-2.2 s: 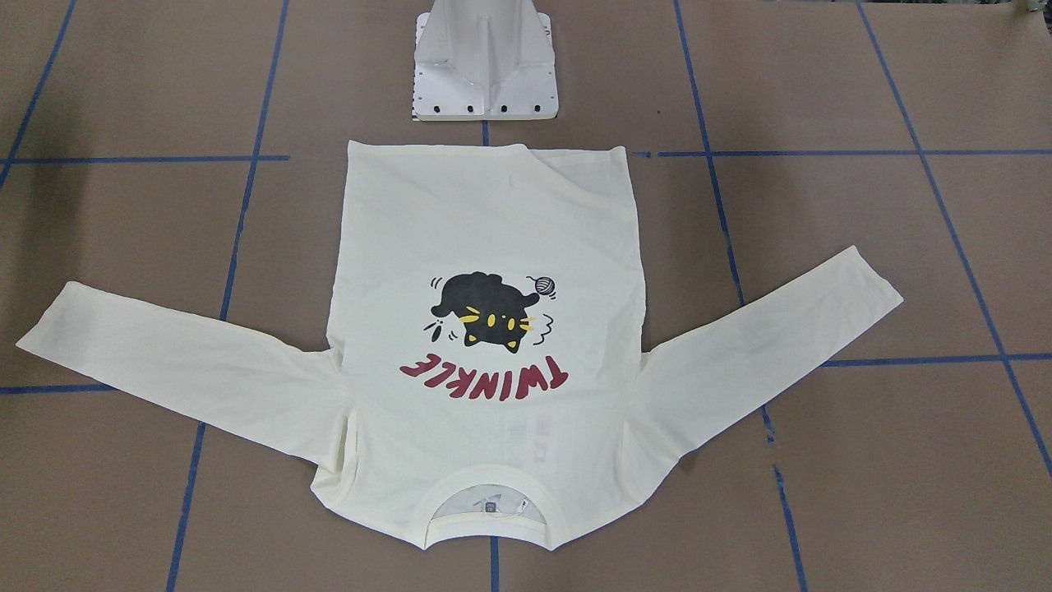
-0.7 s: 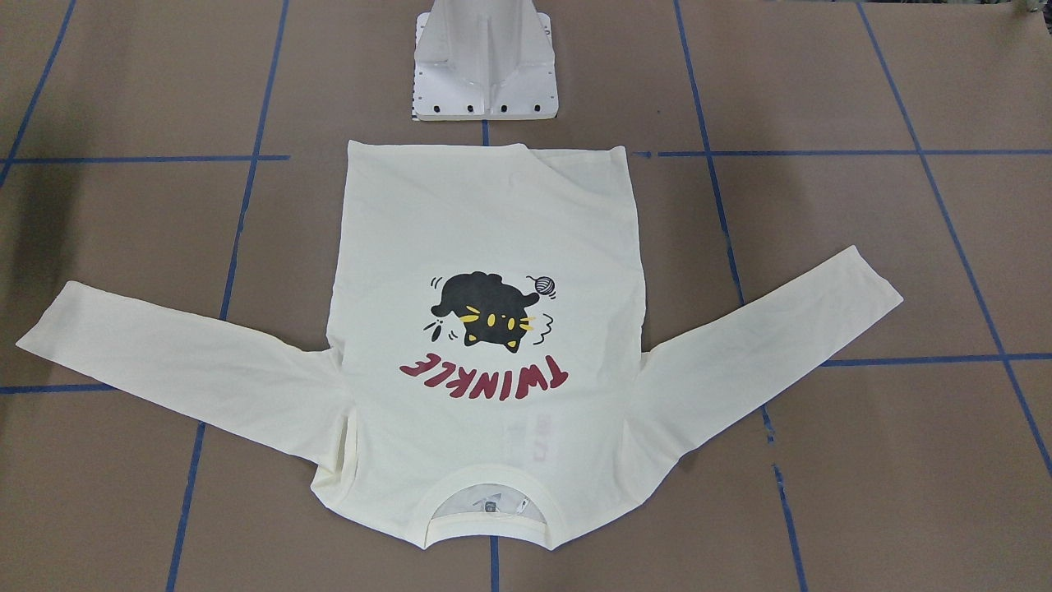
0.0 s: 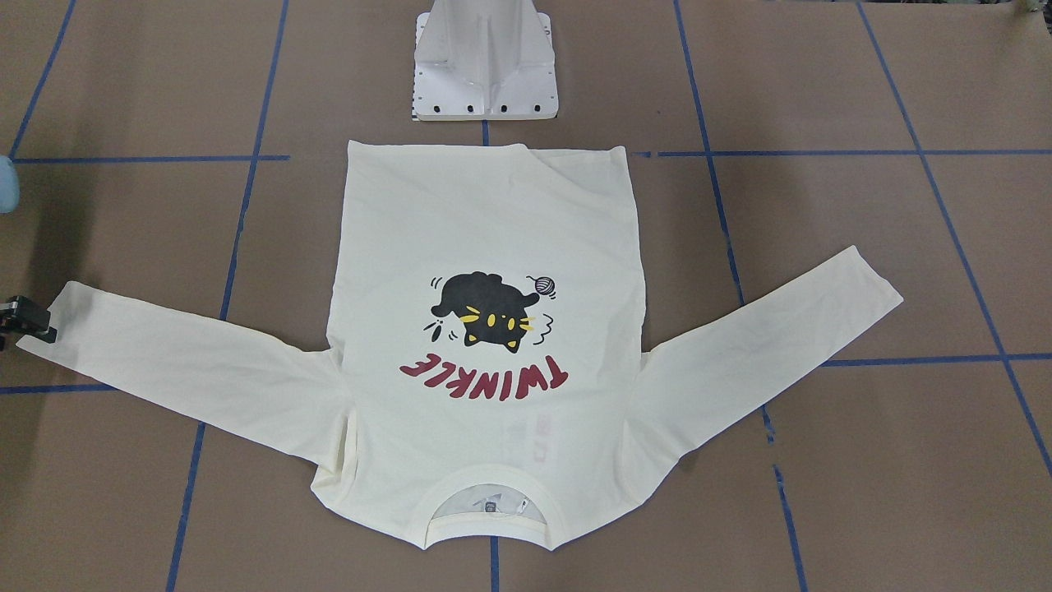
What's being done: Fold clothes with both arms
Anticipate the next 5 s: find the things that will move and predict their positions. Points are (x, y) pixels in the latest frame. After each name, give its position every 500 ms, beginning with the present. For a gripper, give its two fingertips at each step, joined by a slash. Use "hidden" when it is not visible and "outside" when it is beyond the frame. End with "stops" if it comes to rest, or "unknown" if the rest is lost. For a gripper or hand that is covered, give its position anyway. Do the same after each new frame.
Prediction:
cream long-sleeve cat shirt: (485, 350) (486, 350) (486, 350) (500, 349) (507, 347) stops
robot's left gripper: outside outside outside outside outside outside outside/(1009, 203) (979, 255)/(933, 252) (942, 293)/(902, 293) (925, 303)/(890, 302) (911, 301)/(878, 300)
robot's right gripper: (56, 339)/(2, 348) (52, 345)/(45, 345) (134, 324)/(133, 324) (352, 323)/(351, 323) (593, 311)/(591, 311) (656, 301)/(645, 302) (700, 283)/(638, 290) (560, 299)/(499, 301) (458, 306)/(401, 305) (443, 309)/(387, 307) (443, 309)/(386, 307)

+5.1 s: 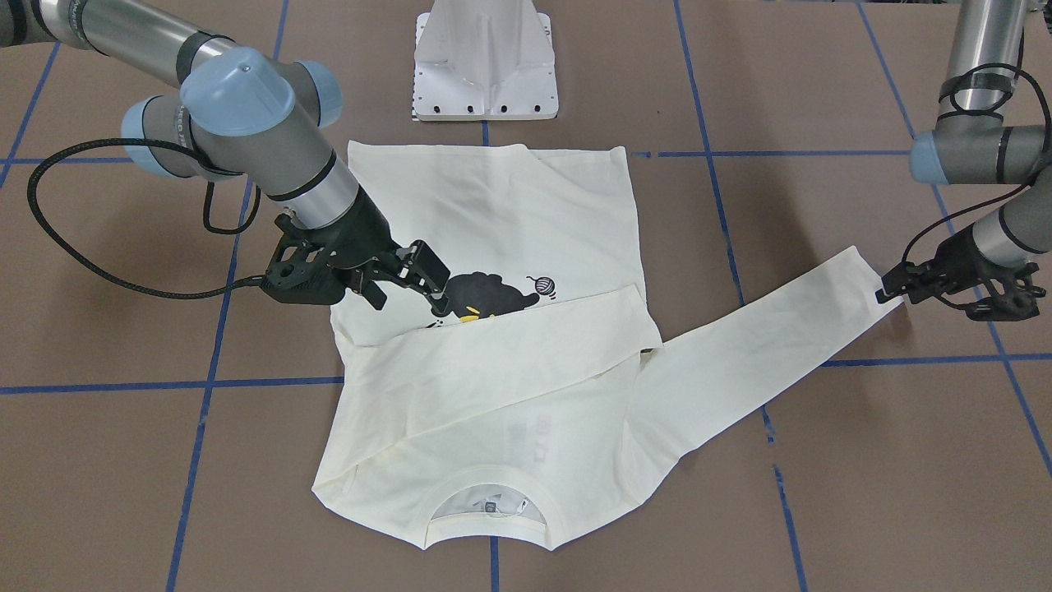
cream long-sleeve cat shirt: (511, 345) (511, 345) (511, 345) (511, 345) (510, 345) (504, 346) (497, 347) (486, 345) stops
robot's left gripper: (910, 301)/(878, 300) (907, 300)/(877, 299) (907, 300)/(877, 299) (902, 300)/(882, 300) (882, 302)/(880, 302) (805, 267)/(804, 266) (551, 271)/(550, 270) (342, 297)/(340, 297) (340, 301)/(314, 299) (423, 292)/(381, 288) (535, 276)/(500, 273)
robot's right gripper: (443, 309)/(386, 307) (443, 308)/(387, 307) (444, 307)/(387, 305) (447, 301)/(390, 301) (448, 297)/(391, 298) (424, 291)/(367, 293) (358, 270)/(302, 275) (304, 269)/(249, 274) (289, 273)/(234, 278) (296, 260)/(243, 261) (374, 202)/(329, 198)

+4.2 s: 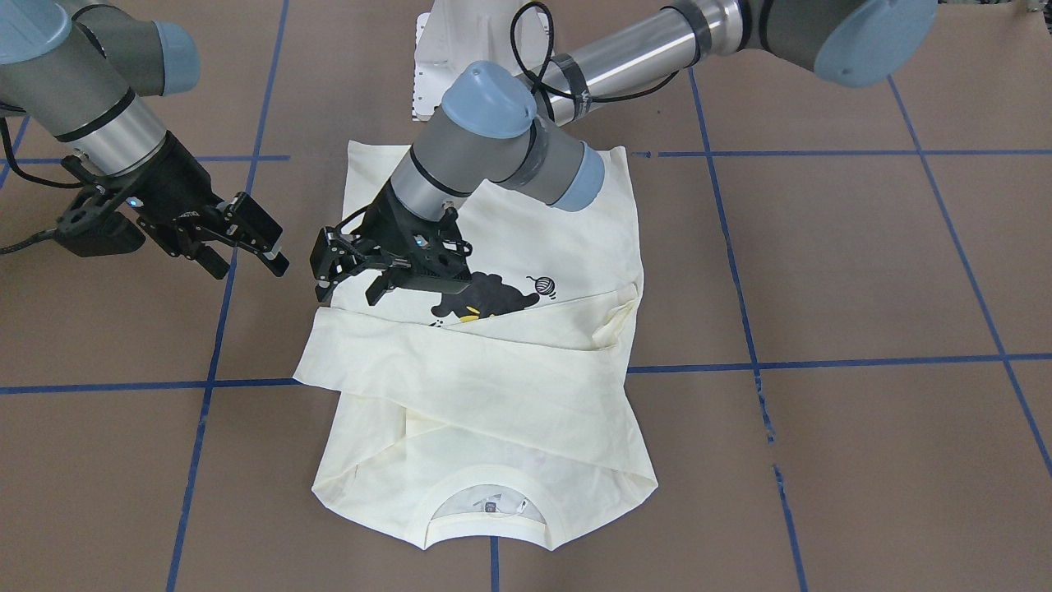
robot's left gripper: (365, 302)/(320, 297) (486, 282)/(449, 277) (558, 277)/(524, 275) (570, 279)/(533, 278) (572, 279)/(533, 278) (572, 279)/(534, 278) (600, 263)/(564, 265) (645, 196)/(614, 204) (630, 158)/(604, 167) (611, 147)/(590, 154) (611, 145)/(591, 152)
robot's right gripper: (285, 273)/(230, 277) (334, 233)/(285, 232) (392, 178)/(352, 173) (390, 150)/(356, 141) (376, 150)/(343, 140) (362, 152)/(347, 147) (359, 140)/(358, 140) (342, 127)/(341, 127) stops

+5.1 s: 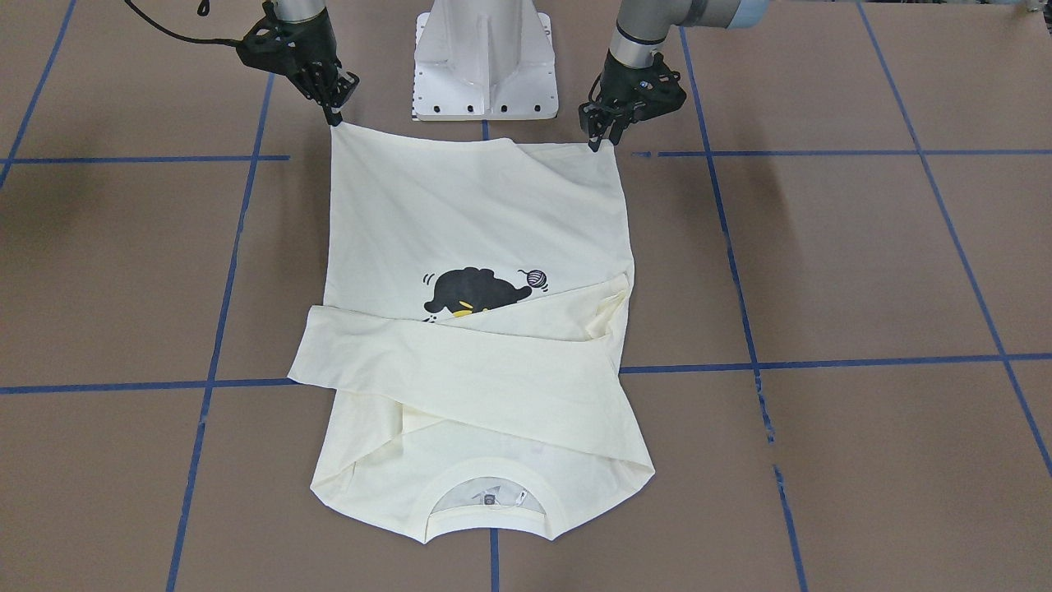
cream long-sleeve cat shirt: (477, 337) (475, 331) (473, 325) (473, 314) (476, 299) (478, 326) (481, 352) (482, 364) (482, 369) stops
robot's left gripper: (611, 145)/(592, 151) (611, 146)/(597, 150) (598, 135)/(596, 135) (595, 92)/(594, 92) (579, 59)/(578, 59) (577, 141)/(576, 141) (610, 258)/(608, 258) (639, 353)/(638, 353) (660, 405)/(659, 406) (666, 411)/(665, 411) (673, 398)/(650, 404)
robot's right gripper: (337, 127)/(337, 127) (338, 127)/(337, 127) (338, 125)/(337, 125) (326, 110)/(325, 110) (328, 96)/(327, 96) (340, 169)/(339, 169) (297, 305)/(297, 304) (300, 399)/(299, 399) (294, 442)/(293, 442) (298, 448)/(295, 447) (325, 411)/(292, 400)

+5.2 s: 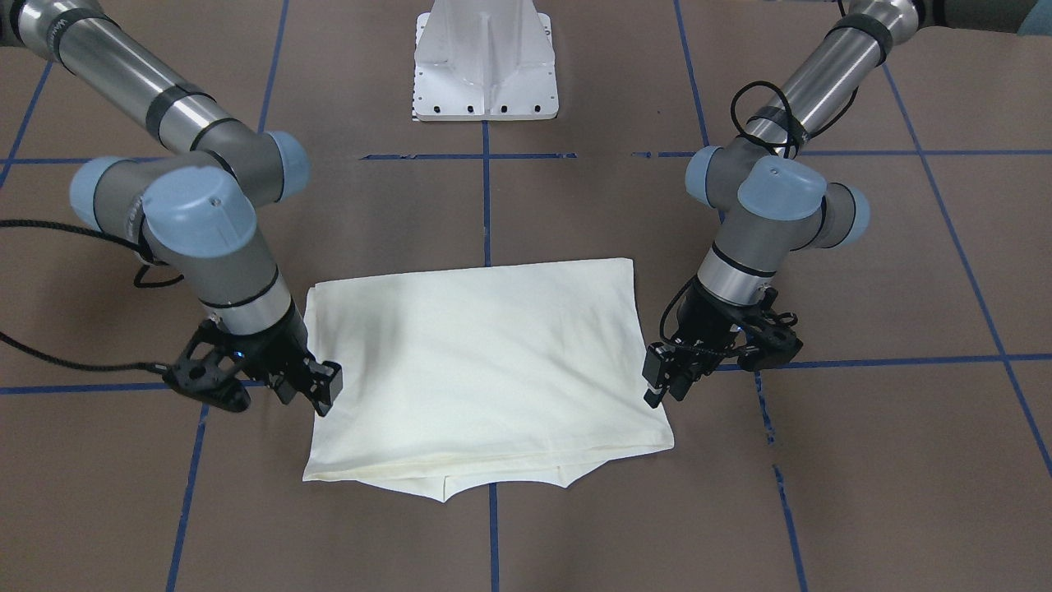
cream long-sleeve cat shirt: (483, 377) (483, 377) (483, 377) (480, 373) (466, 358) (452, 343) (403, 245) (389, 209) stops
robot's left gripper: (676, 389)/(648, 395) (669, 381)/(643, 386) (670, 382)/(644, 387) (671, 382)/(645, 388) (672, 382)/(646, 388) (666, 381)/(640, 387) (640, 360)/(615, 362) (598, 299)/(575, 298) (582, 233)/(558, 242) (564, 226)/(540, 242) (551, 228)/(528, 245)
robot's right gripper: (317, 362)/(284, 351) (329, 302)/(296, 285) (334, 310)/(303, 292) (342, 306)/(318, 292) (329, 291)/(326, 289) (317, 244)/(316, 244) (326, 83)/(325, 83) (355, 25)/(335, 21) (356, 102)/(315, 92) (323, 226)/(281, 210) (314, 247)/(270, 230)

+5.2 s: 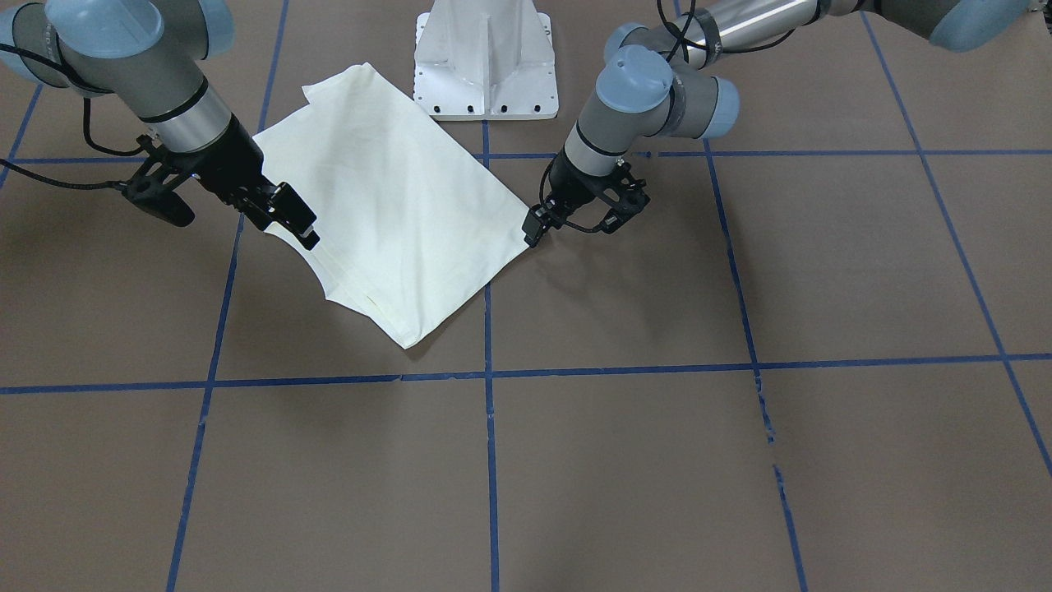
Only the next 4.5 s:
cream long-sleeve cat shirt: (394, 206) (394, 206) (422, 248) (453, 294) (483, 341) stops
robot's left gripper: (548, 227)/(525, 243) (542, 228)/(530, 235) (574, 288)/(572, 289) (578, 428)/(576, 429) (588, 393)/(565, 406) (594, 362)/(564, 377) (592, 361)/(562, 376) (588, 358)/(558, 373) (583, 355)/(554, 371) (569, 318)/(540, 331)
robot's right gripper: (314, 249)/(270, 232) (322, 255)/(278, 237) (329, 256)/(285, 239) (362, 248)/(316, 235) (410, 229)/(364, 217) (436, 236)/(394, 222) (430, 239)/(391, 224) (423, 239)/(392, 226) (406, 233)/(401, 232) (403, 222)/(400, 222)

